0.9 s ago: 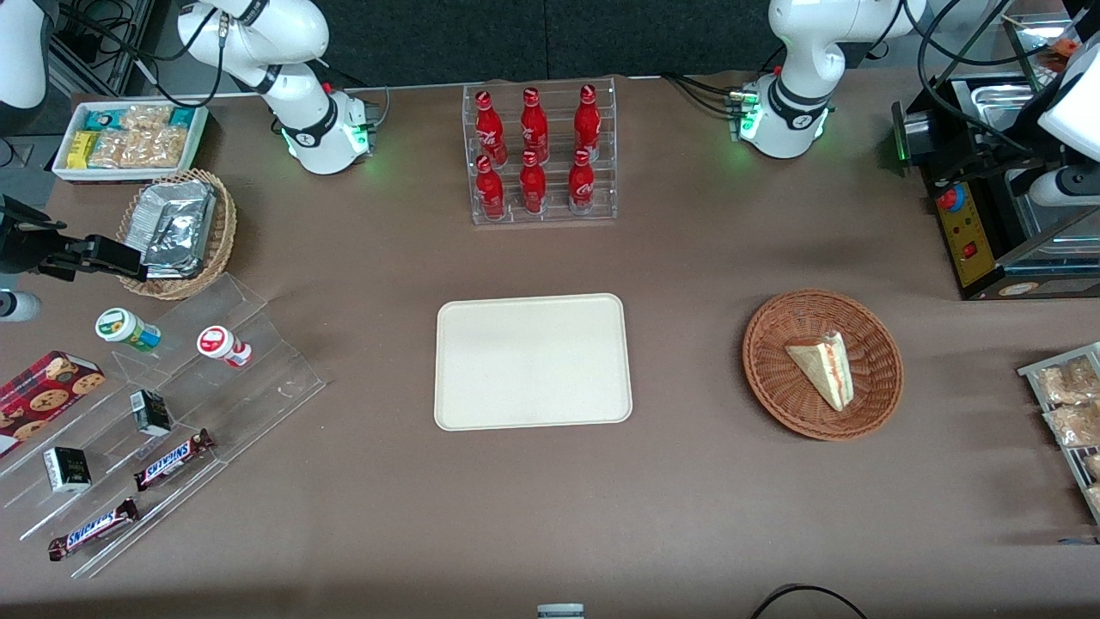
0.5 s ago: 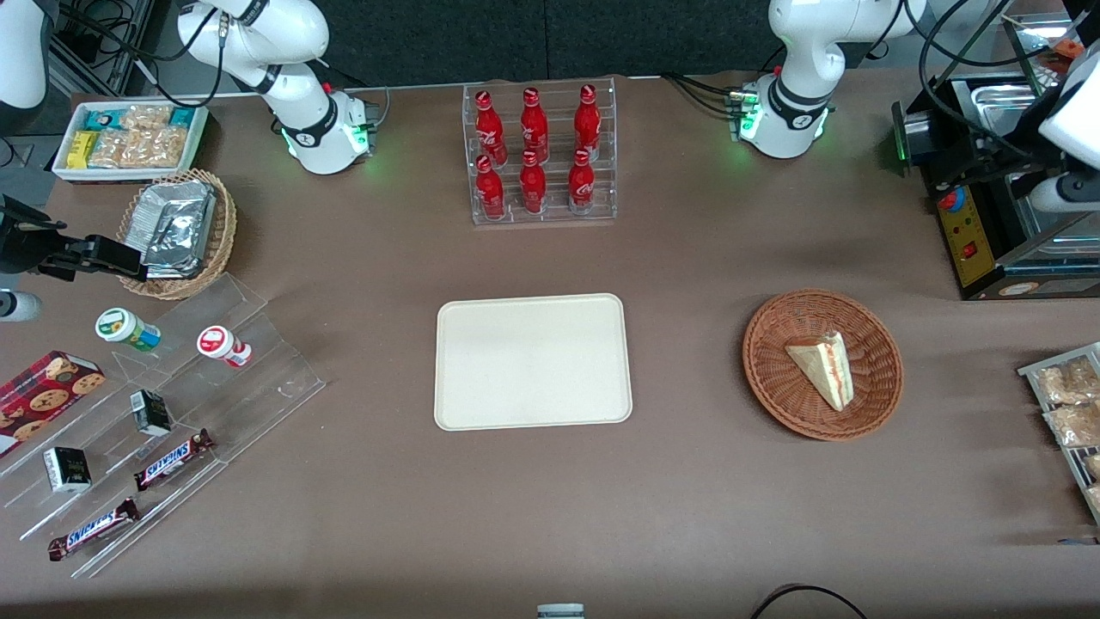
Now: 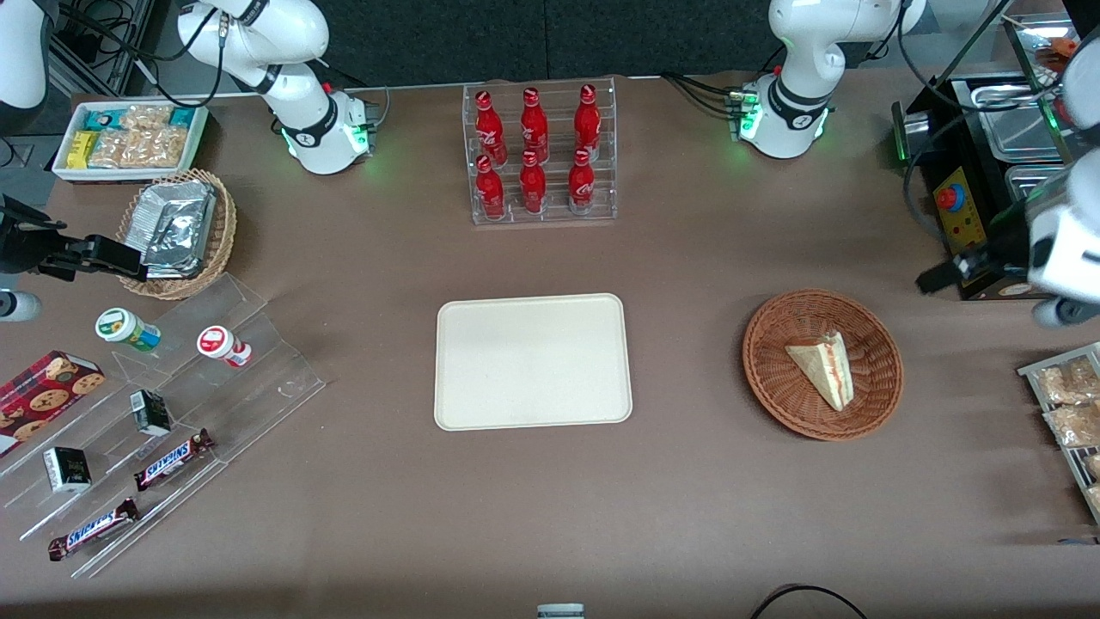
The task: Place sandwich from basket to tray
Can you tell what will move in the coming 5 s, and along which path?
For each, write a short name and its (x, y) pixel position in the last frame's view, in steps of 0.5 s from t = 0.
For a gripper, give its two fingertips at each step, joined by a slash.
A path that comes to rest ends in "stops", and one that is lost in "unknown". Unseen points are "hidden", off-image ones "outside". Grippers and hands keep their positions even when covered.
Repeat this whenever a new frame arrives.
triangular sandwich: (825, 368) (825, 368) (825, 368) (825, 368) (825, 368) (825, 368) (824, 375) (827, 364) (775, 347) (679, 343) (583, 348)
gripper: (921, 288)/(977, 261) (872, 338)/(907, 302) (838, 337)/(868, 303) (827, 346)/(856, 313) (817, 355)/(847, 324) (812, 356)/(842, 327) (811, 363)/(822, 350) (819, 353)/(826, 346) (788, 314)/(794, 309) (666, 306)/(674, 304) (574, 317)/(581, 316)

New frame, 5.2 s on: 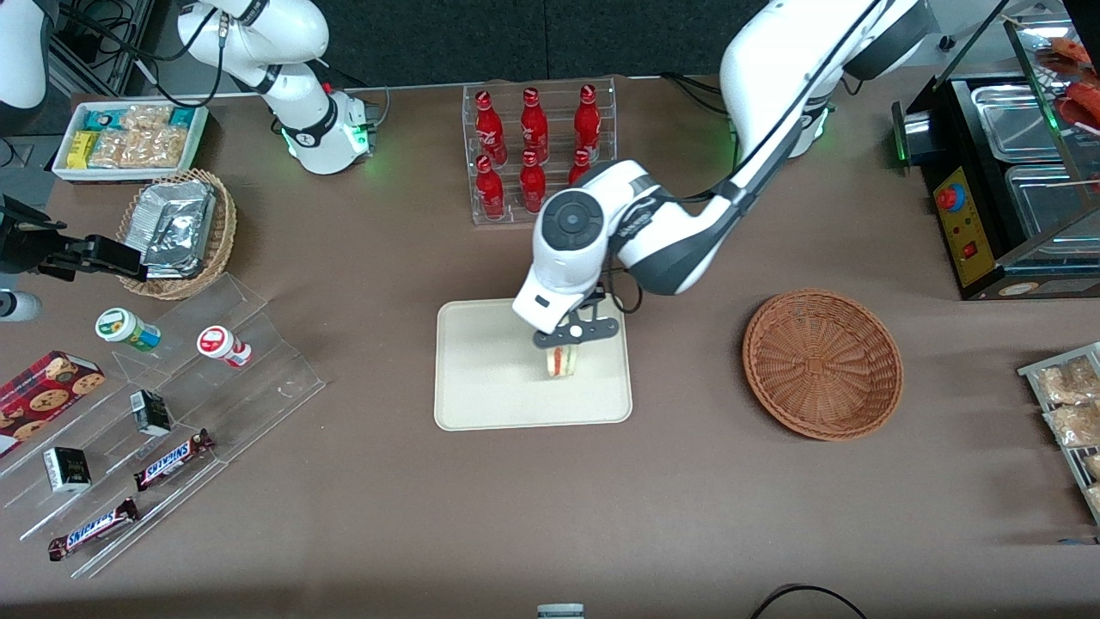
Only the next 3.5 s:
gripper: (557, 315)/(565, 314) (542, 317)/(549, 316) (542, 322)/(548, 321) (537, 330)/(561, 324) (541, 334)/(591, 318) (654, 347)/(707, 315) (757, 282)/(821, 253) (874, 229)/(947, 210)

